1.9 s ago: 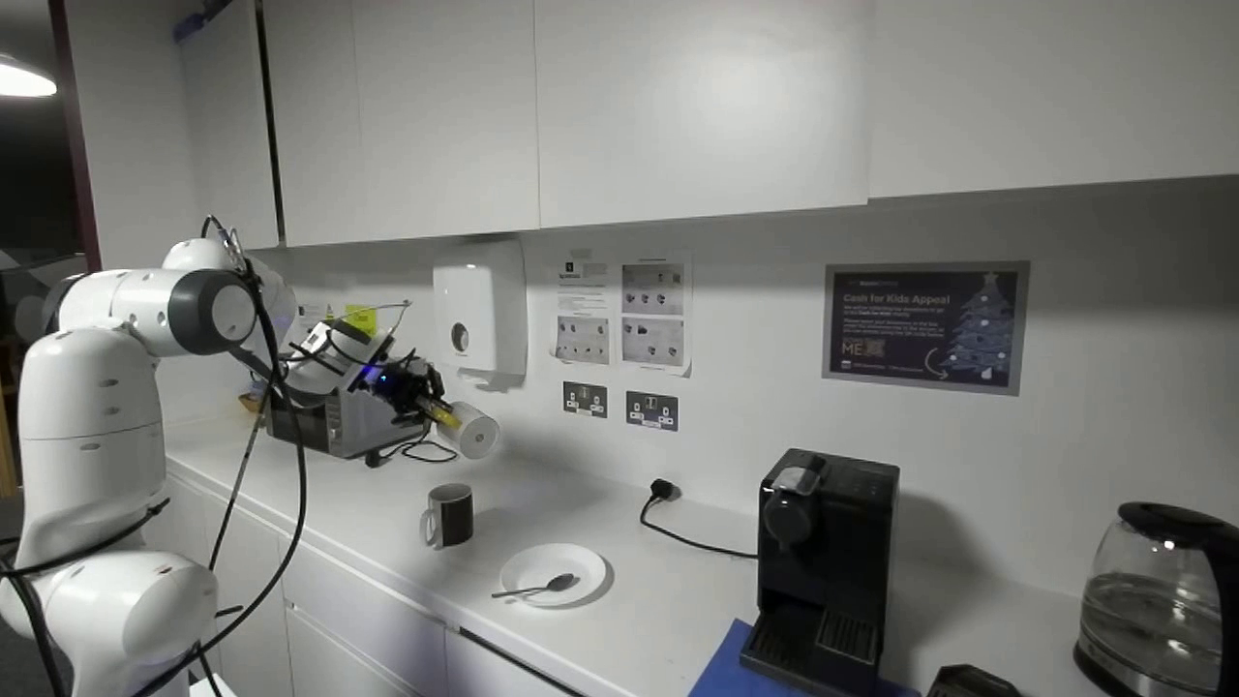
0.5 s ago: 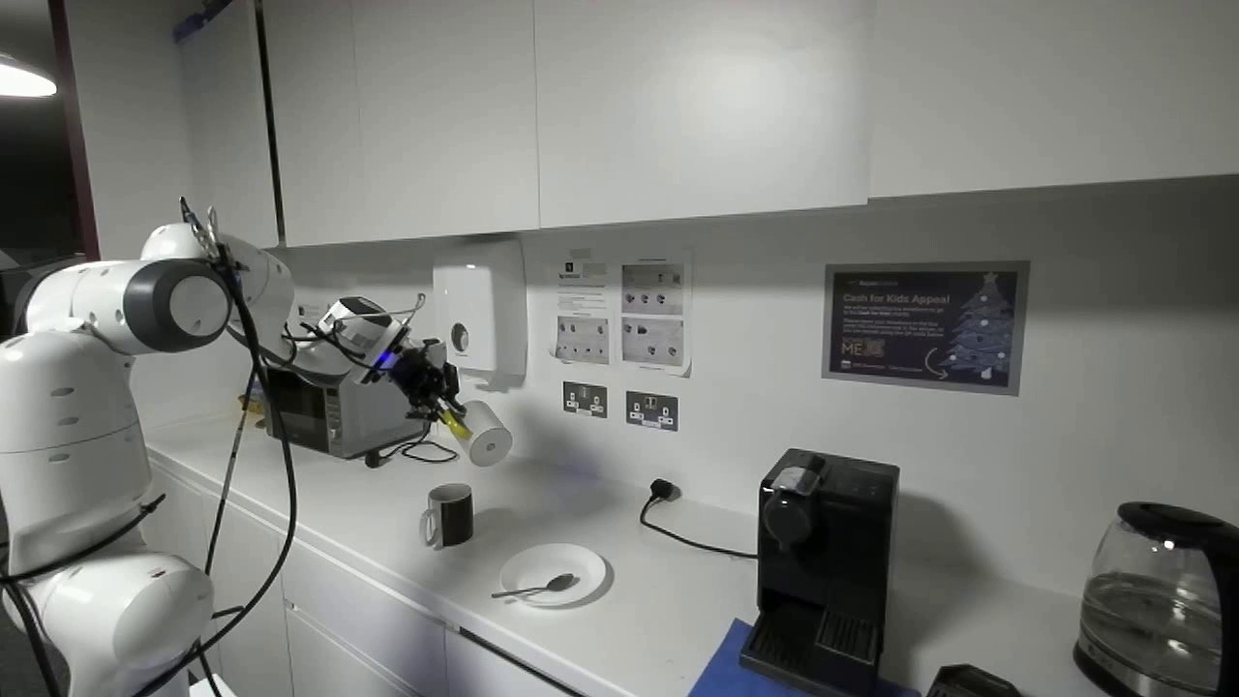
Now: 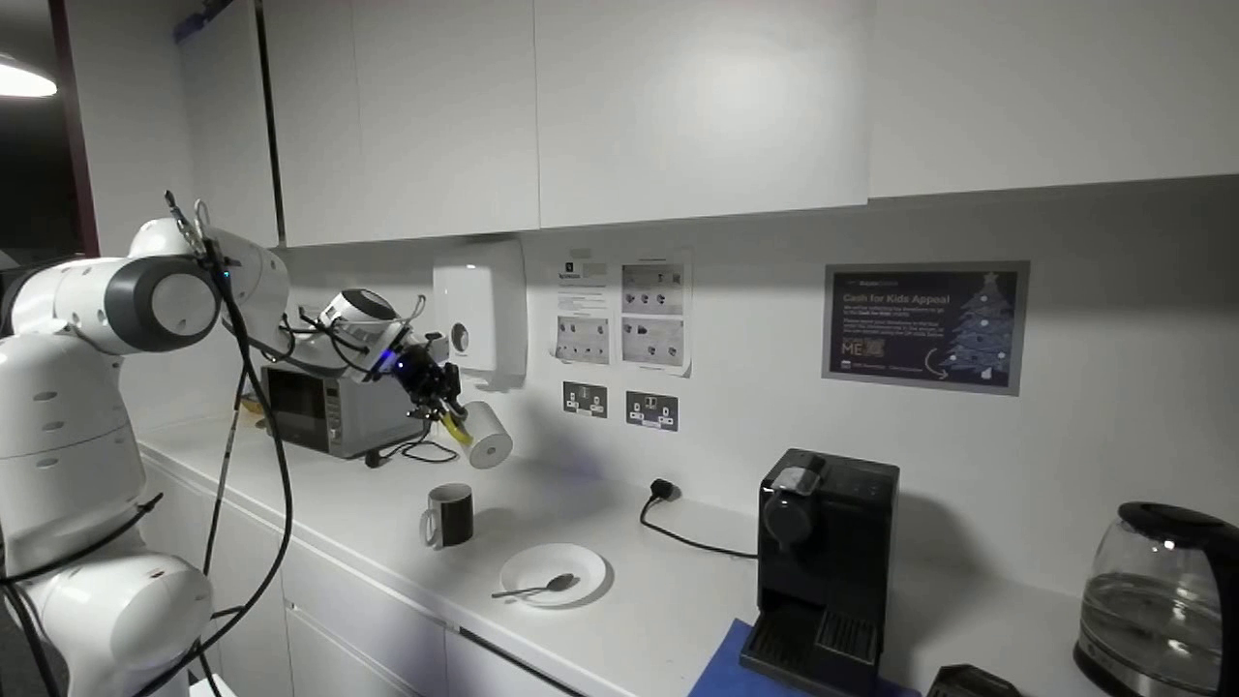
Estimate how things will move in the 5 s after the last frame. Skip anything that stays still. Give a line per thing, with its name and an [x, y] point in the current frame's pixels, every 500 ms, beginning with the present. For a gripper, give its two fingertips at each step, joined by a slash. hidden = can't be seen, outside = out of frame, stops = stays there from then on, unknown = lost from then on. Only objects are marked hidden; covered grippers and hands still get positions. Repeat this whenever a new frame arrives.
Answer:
white mug with yellow handle: [480, 436] [485, 438] [488, 441] [488, 445] [488, 449] [489, 458] [493, 469] [501, 474] [503, 478] stops
gripper: [462, 418]/[456, 425] [469, 422]/[463, 428] [471, 427]/[465, 433] [471, 431]/[465, 437] [470, 438]/[464, 443] [472, 450]/[466, 454] [477, 465]/[471, 468] [485, 472]/[479, 475] [490, 475]/[484, 476] [487, 478]/[481, 479] [487, 485]/[481, 485]

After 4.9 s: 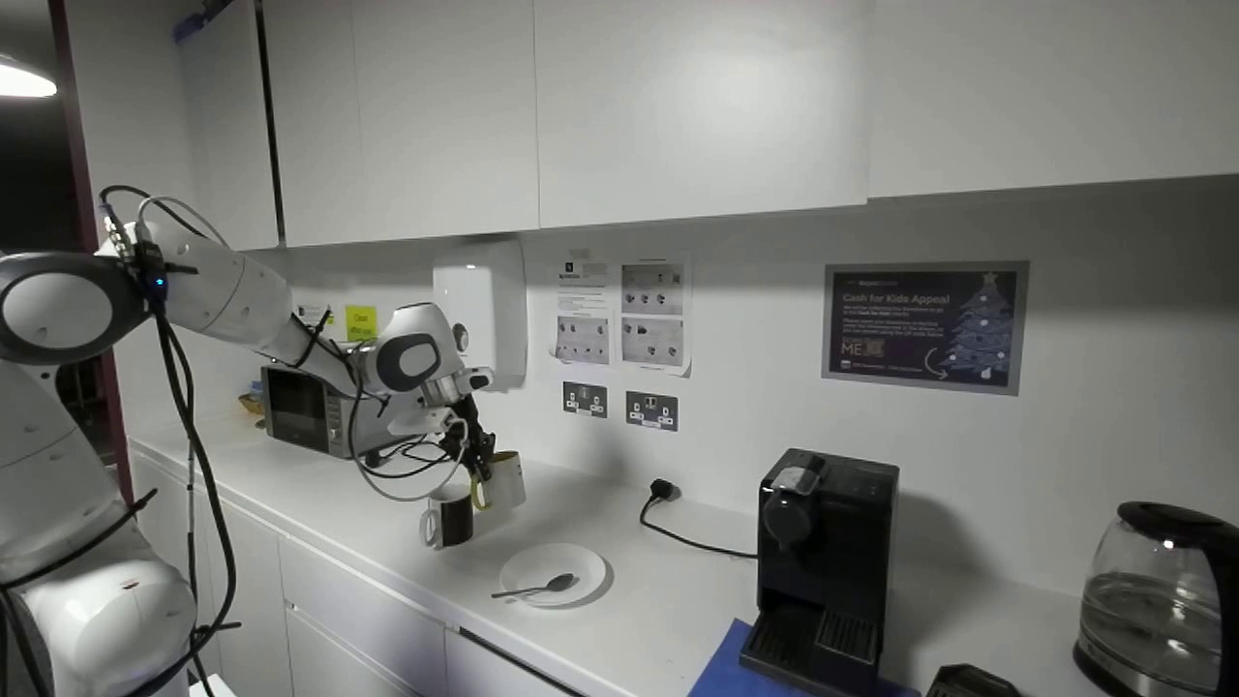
white mug with yellow handle: [501, 482] [500, 490] [501, 496] [506, 502] [510, 507] [514, 510] stops
gripper: [487, 482]/[481, 482] [487, 493]/[480, 492] [490, 498]/[483, 497] [496, 503]/[490, 502] [500, 511]/[494, 510] [505, 514]/[499, 513] [506, 516]/[500, 515] [513, 513]/[497, 510] [522, 503]/[490, 498] [520, 493]/[486, 487] [505, 482]/[471, 476]

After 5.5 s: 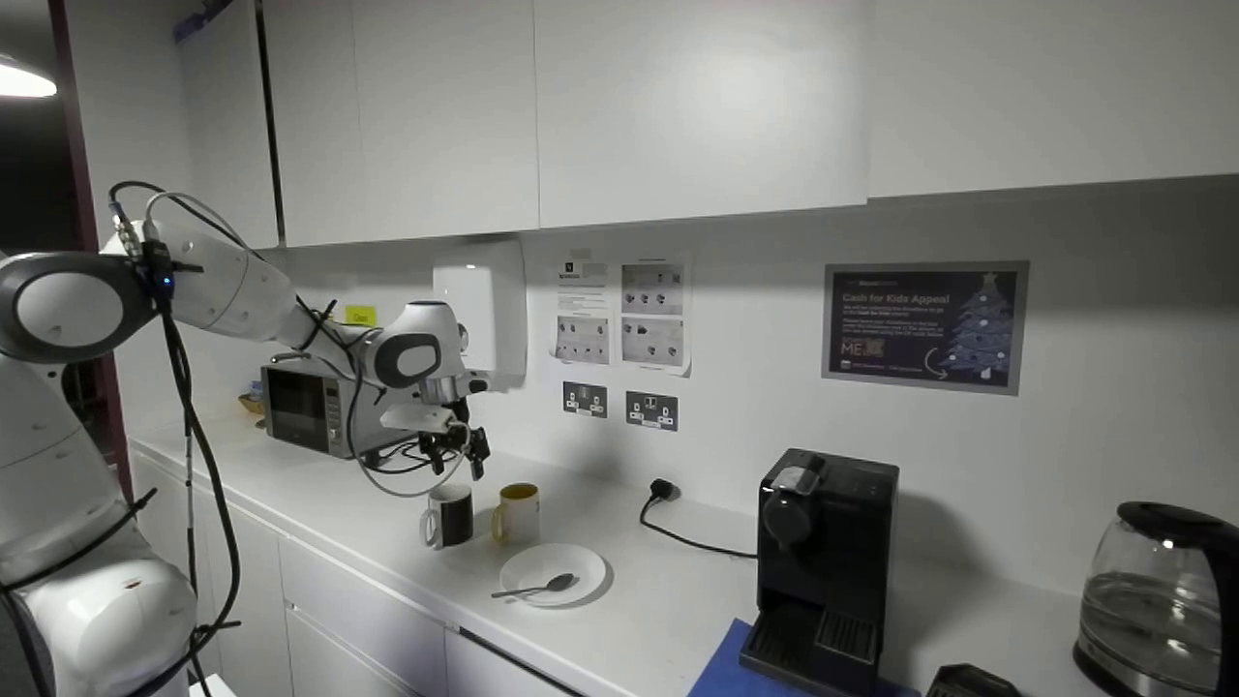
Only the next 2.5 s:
gripper: [478, 479]/[443, 474] [459, 481]/[422, 478] [454, 477]/[417, 474] stops

